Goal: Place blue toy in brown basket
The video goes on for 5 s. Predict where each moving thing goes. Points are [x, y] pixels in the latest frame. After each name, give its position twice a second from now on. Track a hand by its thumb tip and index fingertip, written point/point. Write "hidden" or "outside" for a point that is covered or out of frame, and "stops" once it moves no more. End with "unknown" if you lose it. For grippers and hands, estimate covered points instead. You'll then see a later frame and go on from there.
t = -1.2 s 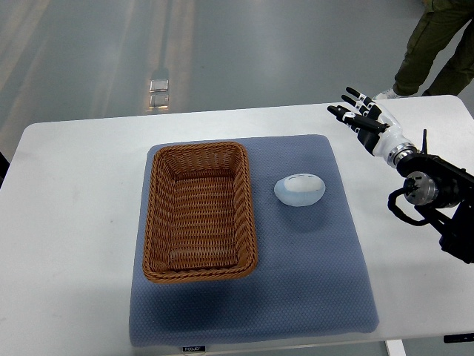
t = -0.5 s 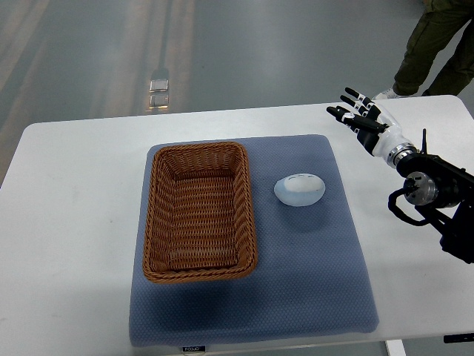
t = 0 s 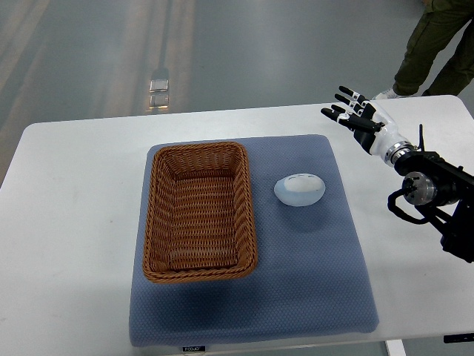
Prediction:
light blue plush toy: [299, 190] [299, 190] [299, 190] [299, 190] [299, 190] [314, 184] [282, 157] [219, 161] [193, 203] [192, 208] [190, 202]
black and white robot hand: [321, 111]/[339, 88] [311, 111]/[321, 76] [310, 136]/[295, 87] [314, 190]/[278, 148] [304, 215]/[265, 178] [303, 194]/[288, 183] [266, 162]/[256, 154] [208, 166]/[186, 146] [200, 182]/[164, 135] [251, 141]/[241, 103] [313, 98]/[335, 83]

